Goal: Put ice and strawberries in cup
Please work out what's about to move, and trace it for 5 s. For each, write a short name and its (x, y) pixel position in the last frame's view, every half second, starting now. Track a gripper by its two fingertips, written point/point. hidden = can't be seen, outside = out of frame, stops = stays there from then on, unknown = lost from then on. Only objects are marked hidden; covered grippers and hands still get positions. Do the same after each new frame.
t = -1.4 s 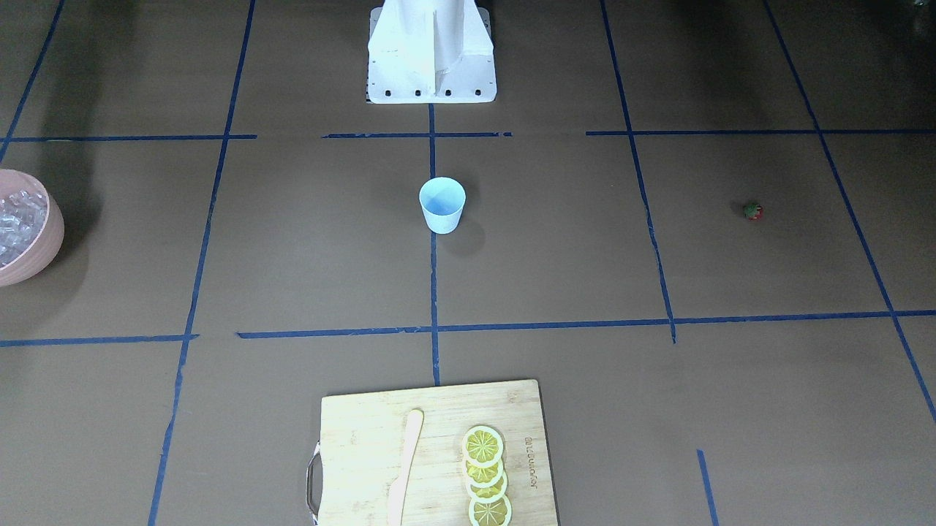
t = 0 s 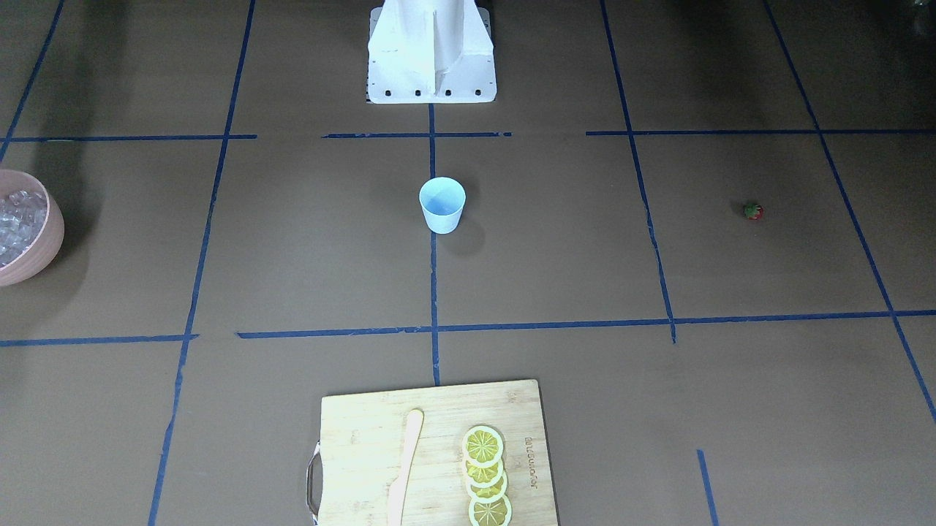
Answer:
clear ice cube: hidden hidden hidden hidden hidden hidden (107, 243) (204, 227) (333, 205) (389, 192) (437, 185)
left gripper: outside outside outside outside outside outside (99, 248)/(120, 245) (196, 233)/(217, 231) (324, 211)/(345, 210) (380, 198)/(400, 197) (423, 186)/(449, 187)

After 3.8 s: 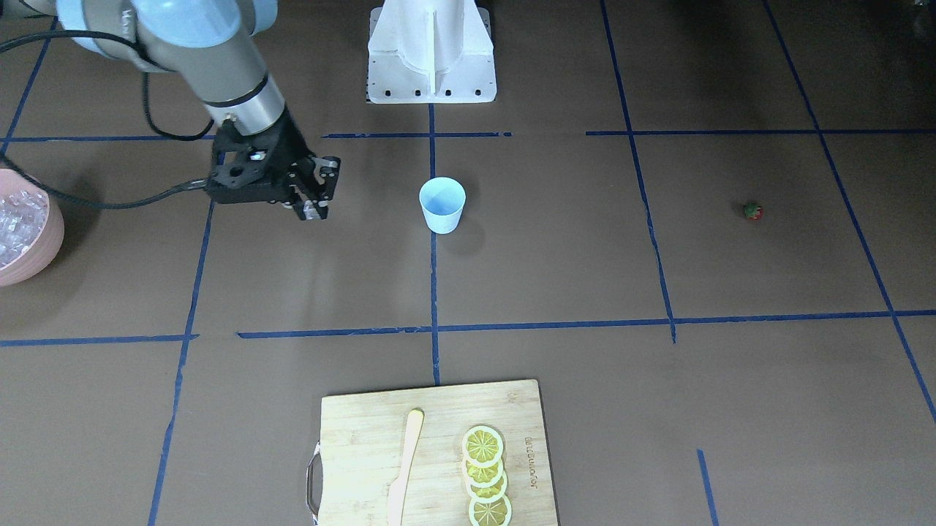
clear ice cube: (310, 210) (366, 197) (422, 184) (440, 200) (442, 209) stops
left gripper: (301, 216)/(322, 215) (357, 203)/(377, 202) (412, 190)/(432, 190) (414, 182)/(459, 185) (371, 189)/(431, 190) (312, 204)/(377, 200) (137, 200)/(199, 195) (1, 196)/(61, 191) outside outside (0, 205)/(11, 198)

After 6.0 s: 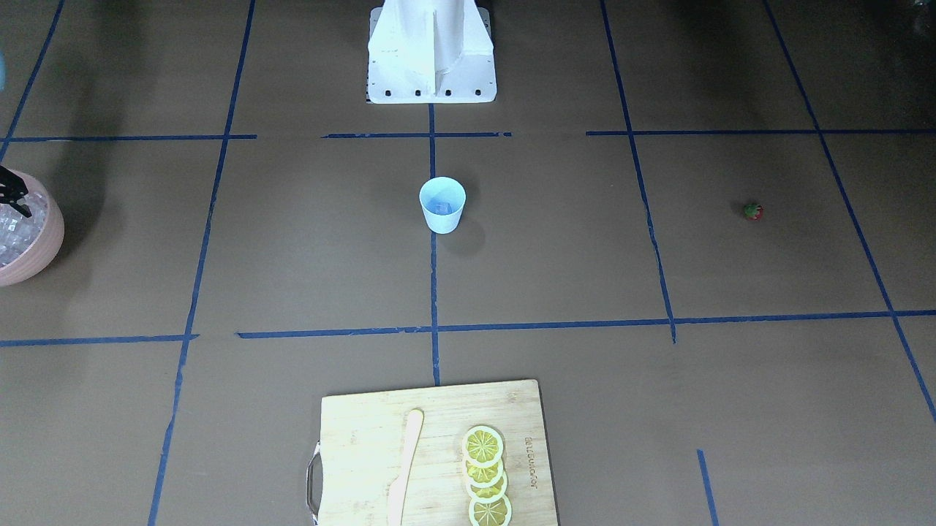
clear ice cube: hidden hidden hidden hidden hidden hidden hidden (218, 229) (330, 195) (416, 172) (434, 178)
left gripper: (0, 221)/(29, 215) (0, 220)/(32, 213) (0, 219)/(31, 212) (0, 218)/(21, 212) (0, 217)/(12, 212) (42, 220)/(52, 216) (124, 228)/(141, 223) (206, 235)/(229, 231) (319, 200)/(342, 198) (405, 177)/(428, 175) (423, 181)/(447, 181)

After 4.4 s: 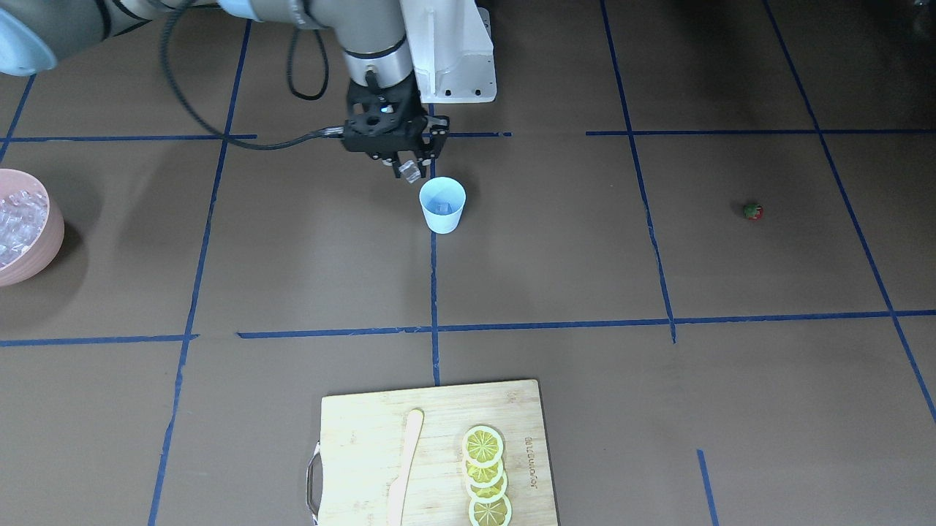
clear ice cube: (411, 171) (429, 176) (440, 194) (445, 207) stops
left gripper: (399, 175)/(423, 174) (418, 179)/(441, 179) (420, 182)/(453, 182) (393, 188)/(439, 186) (346, 200)/(402, 193) (300, 212)/(365, 201) (195, 224)/(268, 209) (50, 226)/(129, 207) (6, 197)/(18, 182) (0, 202)/(3, 190) (0, 213)/(5, 204)

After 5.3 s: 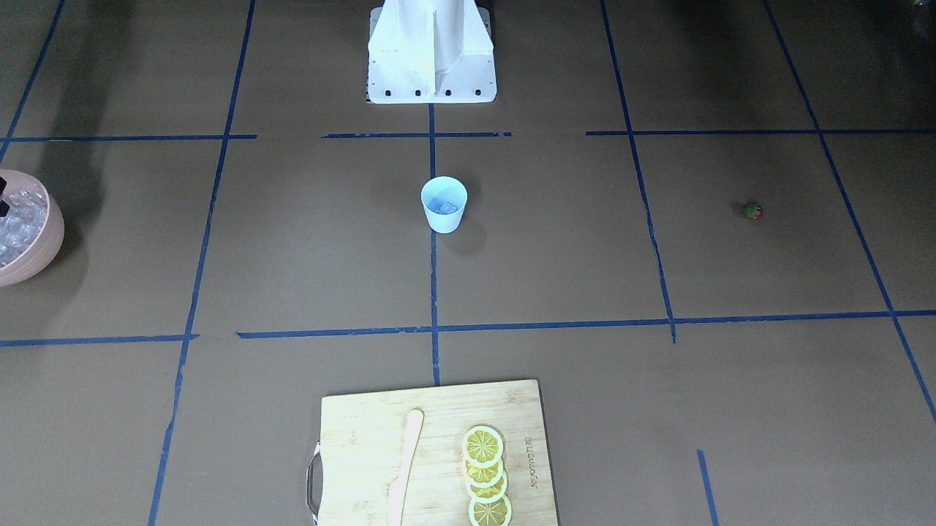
clear ice cube: hidden hidden hidden hidden hidden hidden hidden hidden hidden (347, 184) (386, 184)
left gripper: (0, 221)/(6, 213) (0, 218)/(7, 211) (0, 215)/(9, 209) (0, 212)/(10, 206) (0, 212)/(7, 207) outside outside outside outside (337, 187)/(359, 186) (376, 186)/(397, 186)

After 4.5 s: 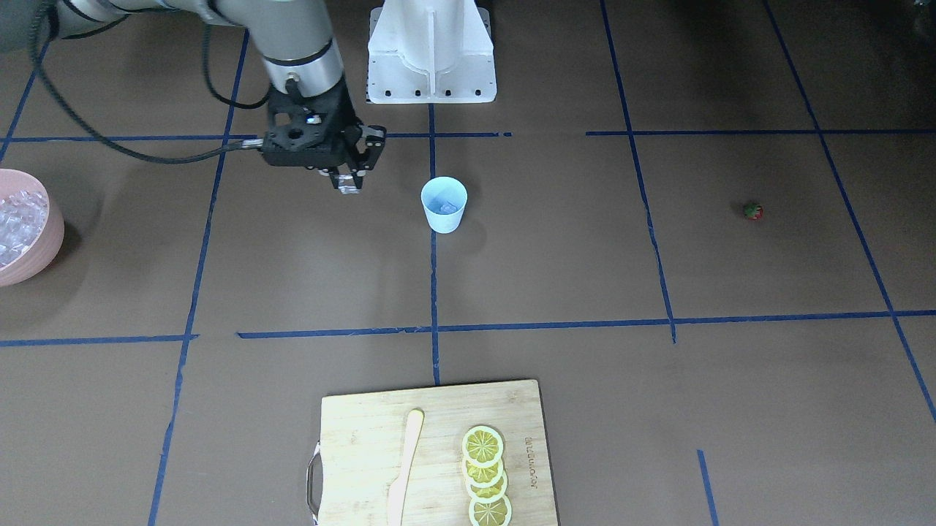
clear ice cube: (347, 184) (385, 184) (424, 183) (444, 192) (443, 206) stops
left gripper: (336, 187)/(358, 186) (375, 186)/(397, 186) (414, 186)/(436, 187) (426, 183)/(463, 186) (362, 190)/(423, 193) (210, 222)/(283, 216) (58, 254)/(142, 238) outside outside outside outside

